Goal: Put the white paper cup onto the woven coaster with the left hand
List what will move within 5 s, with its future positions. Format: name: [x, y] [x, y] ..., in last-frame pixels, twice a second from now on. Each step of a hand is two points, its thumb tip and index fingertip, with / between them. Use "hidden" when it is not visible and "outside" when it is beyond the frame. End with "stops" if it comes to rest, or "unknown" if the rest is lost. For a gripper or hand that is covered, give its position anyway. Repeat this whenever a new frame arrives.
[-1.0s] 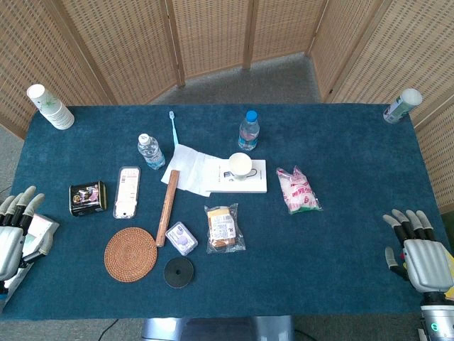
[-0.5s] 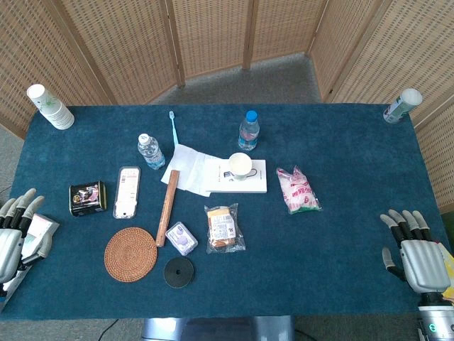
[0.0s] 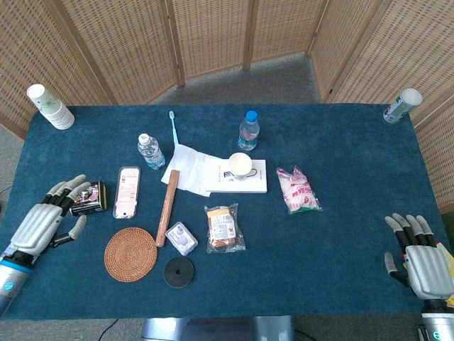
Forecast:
white paper cup: [240, 166] [240, 166] [240, 166] [240, 166] [240, 166] [240, 166] [240, 166] [239, 167] [238, 168] [224, 175] [171, 201]
left robot hand: [84, 216]/[90, 184] [138, 191]/[149, 168] [173, 189]/[183, 159] [197, 187]/[210, 154] [215, 181]/[228, 151] [233, 180]/[247, 151] [242, 180]/[255, 153] [241, 177]/[251, 159] [240, 175]/[249, 159] [224, 182]/[235, 166] [168, 209]/[181, 191]
right robot hand: [387, 252]/[386, 217] [394, 256]/[394, 220] [401, 256]/[402, 220] [408, 257]/[411, 221] [420, 261]/[426, 226] [443, 269]/[450, 234] [450, 274]/[453, 239] [449, 274]/[453, 238] [445, 271]/[453, 235] [428, 262]/[435, 226] [397, 247]/[400, 212]

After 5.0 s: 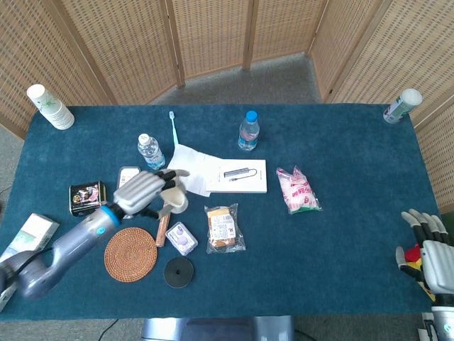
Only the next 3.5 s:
white paper cup: [175, 199] [129, 228] [115, 248] [120, 250] stops
left robot hand: [171, 207]/[184, 189] [125, 239]/[140, 221] [114, 258]/[127, 240] [117, 260]/[131, 241] [120, 262]/[134, 241] [119, 263]/[136, 240] [119, 262]/[138, 232] [121, 262]/[139, 229]
right robot hand: [399, 247]/[402, 212] [375, 239]/[376, 205] [372, 243]/[372, 207] [376, 246]/[377, 211] [378, 246]/[379, 210] [380, 246]/[383, 210] [381, 246]/[385, 209] [386, 245]/[391, 207]

